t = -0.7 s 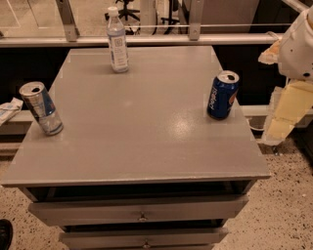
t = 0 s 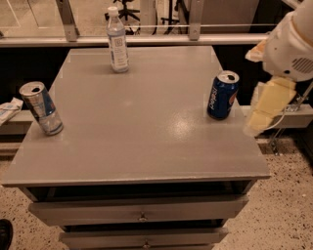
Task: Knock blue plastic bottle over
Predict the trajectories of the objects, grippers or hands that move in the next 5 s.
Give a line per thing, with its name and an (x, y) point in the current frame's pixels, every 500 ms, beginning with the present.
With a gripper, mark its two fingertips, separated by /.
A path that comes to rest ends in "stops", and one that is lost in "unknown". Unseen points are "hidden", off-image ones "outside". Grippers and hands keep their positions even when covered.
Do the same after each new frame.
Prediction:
robot gripper: (249, 132)/(246, 57) (203, 112)/(211, 50) (176, 100)/(191, 45) (160, 91)/(177, 42) (145, 79)/(163, 38) (130, 69)/(148, 35) (117, 62)/(134, 33) (106, 56)/(123, 32) (100, 56)/(117, 33) (98, 53)/(110, 36) (103, 48)/(111, 37)

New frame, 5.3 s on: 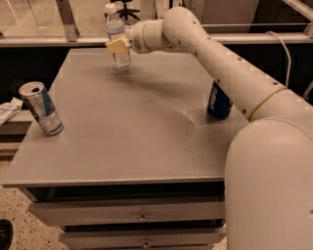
clear plastic water bottle: (118, 40) (130, 40) (141, 40) (150, 46) (154, 59) (156, 67) (151, 69) (150, 74) (149, 78) (154, 84) (153, 83)
robot gripper: (107, 46)/(115, 36) (121, 48)/(127, 35) (134, 50)/(140, 35) (145, 57)/(148, 39) (153, 71)/(151, 50) (157, 79)/(153, 57) (155, 82)/(149, 59) (157, 86)/(145, 61) (164, 90)/(138, 51) (169, 90)/(146, 48) (173, 89)/(155, 46)

